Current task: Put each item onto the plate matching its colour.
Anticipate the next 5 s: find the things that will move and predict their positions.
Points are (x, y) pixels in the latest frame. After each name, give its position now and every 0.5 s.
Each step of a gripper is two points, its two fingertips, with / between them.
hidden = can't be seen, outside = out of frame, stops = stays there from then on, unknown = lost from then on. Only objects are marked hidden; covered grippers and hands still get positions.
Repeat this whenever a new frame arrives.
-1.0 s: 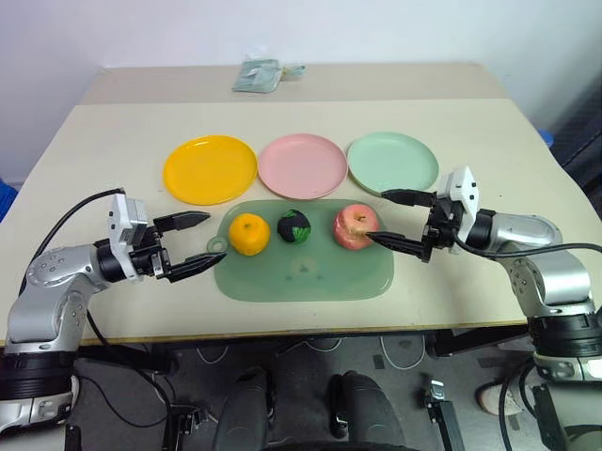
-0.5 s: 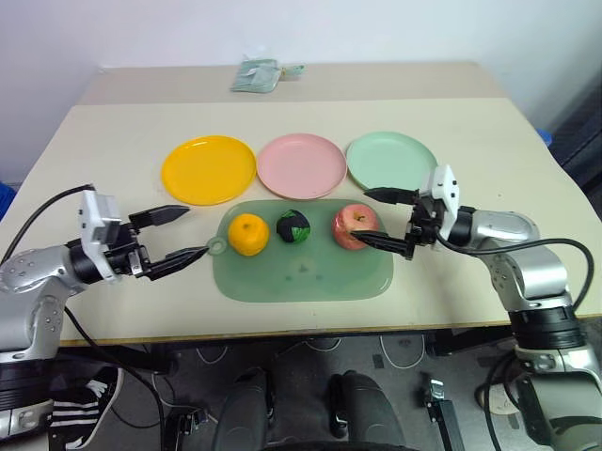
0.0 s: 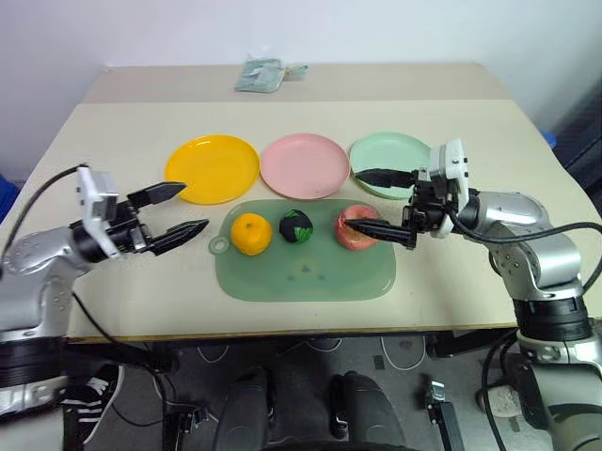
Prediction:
orange: (249, 234) (249, 234) (253, 236) (212, 182) (195, 166) (199, 171) stops
green and black ball: (294, 226) (294, 226) (294, 226) (294, 226) (294, 226) (294, 226) (294, 226) (294, 226) (294, 226) (310, 211) (342, 190)
left gripper: (186, 185)/(210, 221) (242, 210)/(260, 242) (252, 218)/(275, 249) (206, 170)/(236, 184) (184, 157)/(218, 157) (204, 136)/(234, 158) (208, 207)/(221, 242) (204, 219)/(215, 258) (203, 216)/(215, 256) (207, 214)/(220, 253) (214, 212)/(227, 251)
right gripper: (354, 175)/(344, 222) (353, 194)/(346, 242) (357, 190)/(347, 238) (359, 158)/(339, 199) (359, 140)/(334, 178) (347, 163)/(324, 203) (306, 188)/(287, 229) (294, 201)/(279, 240) (293, 210)/(281, 235) (305, 200)/(292, 224) (329, 184)/(312, 211)

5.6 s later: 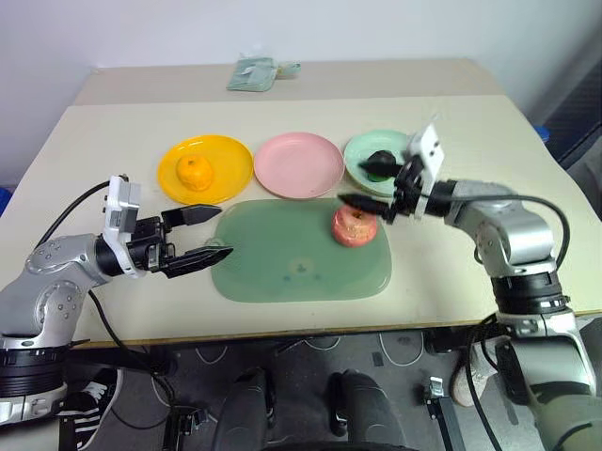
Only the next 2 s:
red apple: (357, 226) (352, 223) (346, 219) (321, 184) (311, 171)
left gripper: (222, 210)/(234, 249) (223, 213)/(235, 253) (224, 217)/(236, 257) (206, 200)/(229, 234) (193, 195)/(221, 226)
right gripper: (357, 164)/(337, 196) (352, 186)/(334, 216) (348, 197)/(332, 225) (343, 149)/(322, 180) (350, 117)/(328, 155)

